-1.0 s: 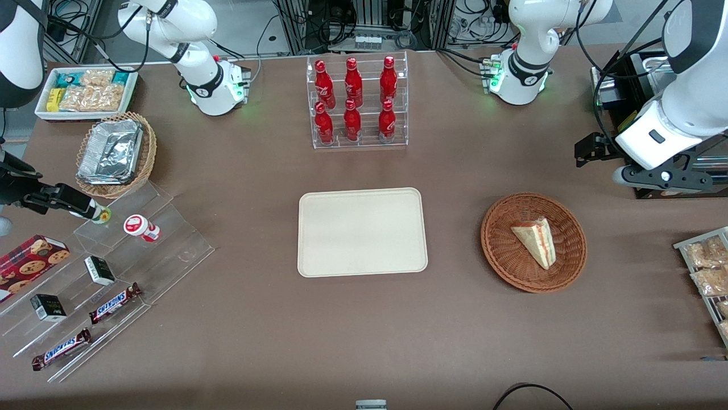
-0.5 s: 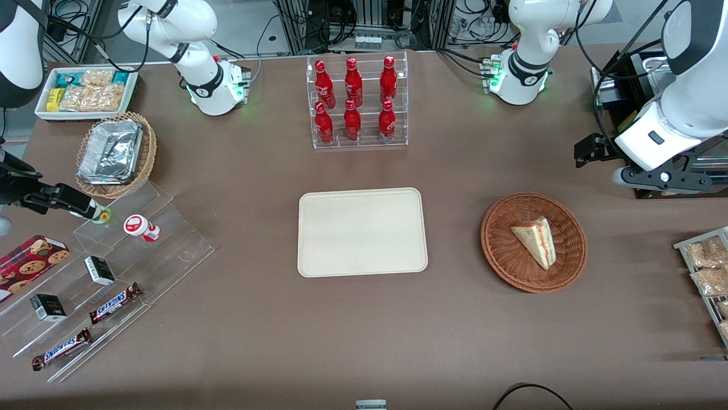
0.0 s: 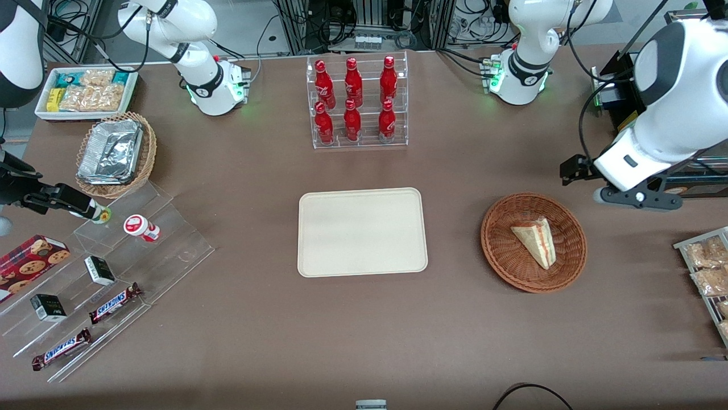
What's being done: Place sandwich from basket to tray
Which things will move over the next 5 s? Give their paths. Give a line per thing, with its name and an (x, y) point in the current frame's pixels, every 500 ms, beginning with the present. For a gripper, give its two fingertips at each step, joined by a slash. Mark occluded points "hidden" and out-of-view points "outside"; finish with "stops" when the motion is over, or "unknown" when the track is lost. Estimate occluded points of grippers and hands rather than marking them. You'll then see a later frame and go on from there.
triangular sandwich: (537, 241) (537, 241) (537, 241) (537, 241) (537, 241) (537, 241) (537, 241) (537, 242) (538, 242) (513, 239) (465, 237)
gripper: (567, 181)/(610, 186) (550, 199)/(589, 203) (540, 209)/(576, 211) (537, 221)/(569, 211) (533, 223)/(563, 212) (530, 229)/(558, 216) (527, 237)/(554, 223) (529, 235)/(547, 226) (535, 232)/(543, 228) (524, 227)/(529, 225) (460, 220)/(465, 219)

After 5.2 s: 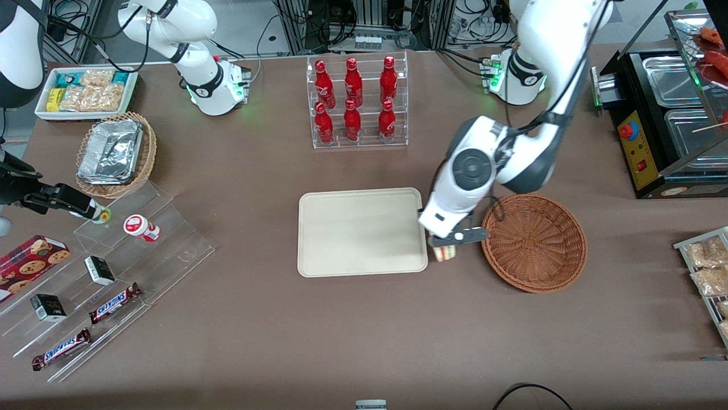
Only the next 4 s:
triangular sandwich: (442, 237) (393, 233) (370, 230) stops
gripper: (439, 220)/(444, 219) (389, 217)/(395, 217) (369, 215)/(374, 215) (365, 218)/(374, 217) (351, 218)/(381, 215) (351, 212)/(384, 209) (376, 214)/(410, 208) (430, 221)/(468, 219) (498, 211)/(538, 216)

